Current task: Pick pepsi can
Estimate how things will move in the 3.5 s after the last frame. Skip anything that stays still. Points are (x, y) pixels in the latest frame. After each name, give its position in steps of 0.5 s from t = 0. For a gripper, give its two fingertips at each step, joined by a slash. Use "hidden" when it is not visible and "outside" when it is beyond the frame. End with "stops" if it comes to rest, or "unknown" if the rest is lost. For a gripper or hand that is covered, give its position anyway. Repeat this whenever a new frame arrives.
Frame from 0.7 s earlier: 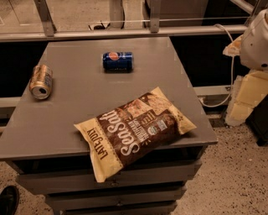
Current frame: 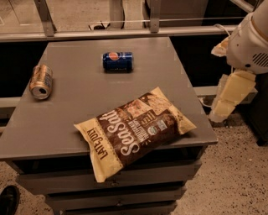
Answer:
robot gripper: (215, 119)/(214, 52) (181, 104)/(185, 47) (148, 89)/(156, 41) (123, 78)/(136, 39) (118, 75)/(132, 43) (114, 73)/(128, 47) (115, 72)/(125, 52) (117, 69)/(123, 55)

